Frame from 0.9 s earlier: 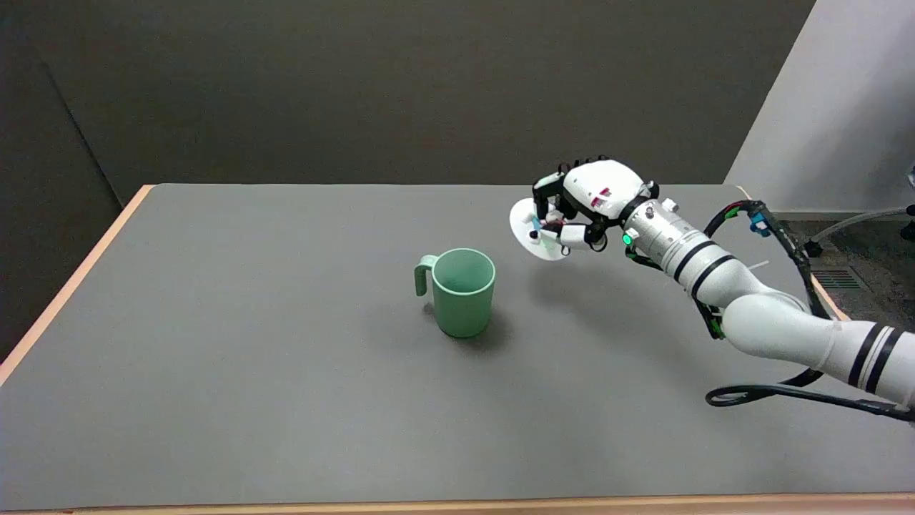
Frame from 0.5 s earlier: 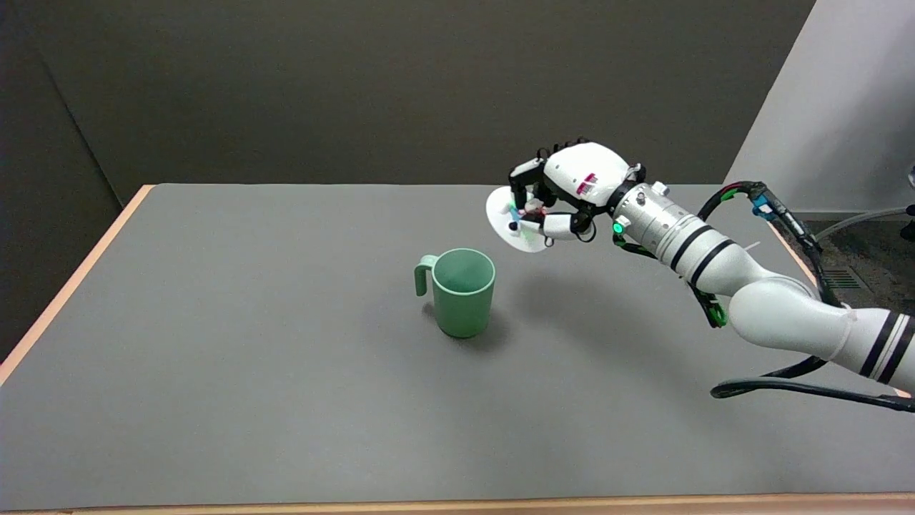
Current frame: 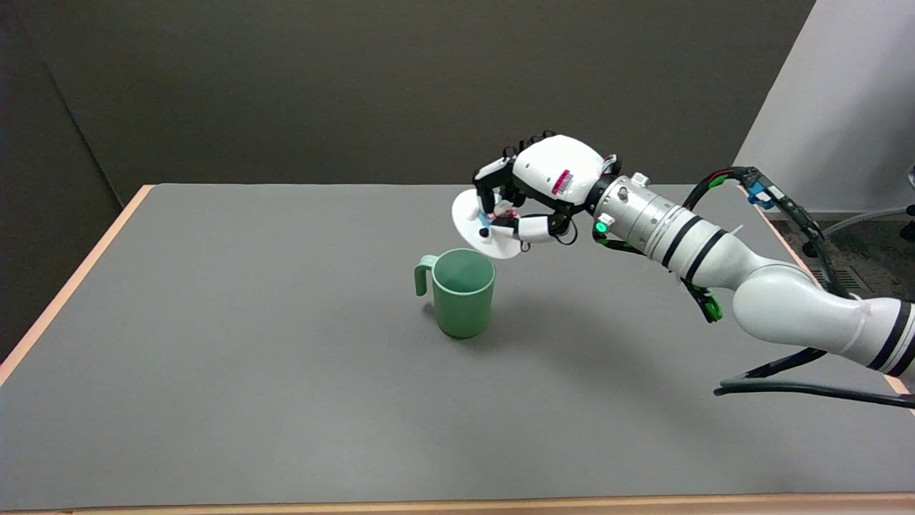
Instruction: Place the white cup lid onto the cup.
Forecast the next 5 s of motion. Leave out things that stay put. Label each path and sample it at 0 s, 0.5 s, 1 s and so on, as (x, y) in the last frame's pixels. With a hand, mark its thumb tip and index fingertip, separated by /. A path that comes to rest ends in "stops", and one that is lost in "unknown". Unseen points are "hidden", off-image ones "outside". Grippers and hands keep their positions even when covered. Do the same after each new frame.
white cup lid: (488, 223) (458, 240) (446, 257) (452, 257) (459, 260) (463, 264) stops
white robot hand: (488, 230)/(489, 210) (462, 246)/(459, 227) (451, 257)/(444, 243) (456, 257)/(447, 243) (463, 259)/(455, 247) (467, 262)/(458, 251) (467, 263)/(457, 253) (466, 263)/(456, 253) (465, 262)/(455, 251) (467, 260)/(446, 250) (471, 246)/(439, 237)

